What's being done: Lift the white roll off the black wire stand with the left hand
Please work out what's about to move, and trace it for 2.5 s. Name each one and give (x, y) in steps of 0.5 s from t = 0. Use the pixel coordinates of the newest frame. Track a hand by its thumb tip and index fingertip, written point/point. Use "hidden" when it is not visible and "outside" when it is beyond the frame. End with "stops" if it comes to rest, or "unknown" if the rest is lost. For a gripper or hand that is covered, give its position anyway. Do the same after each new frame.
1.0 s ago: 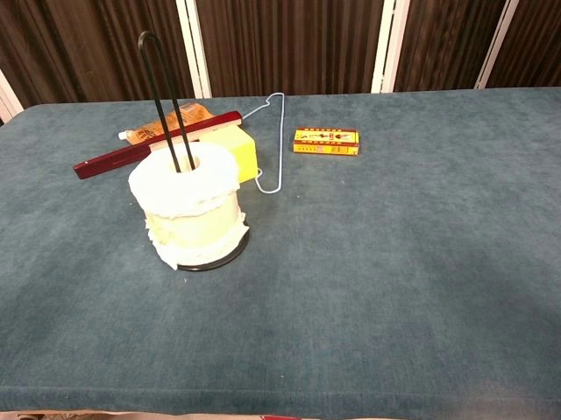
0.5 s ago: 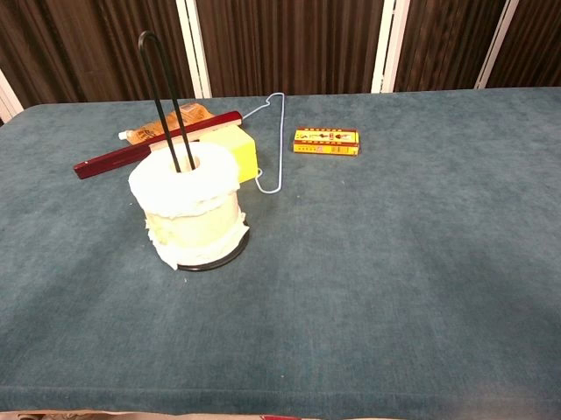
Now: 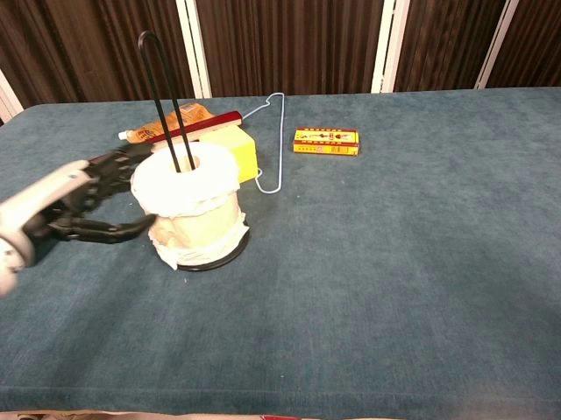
white paper roll: (190, 204) (194, 200) (184, 134) (159, 10) hidden (48, 137)
black wire stand: (188, 176) (189, 171) (201, 164) (213, 160) stops
left robot hand: (155, 217)/(153, 147) (176, 208)/(164, 152) (168, 139)/(145, 89) outside outside (12, 144)/(4, 94)

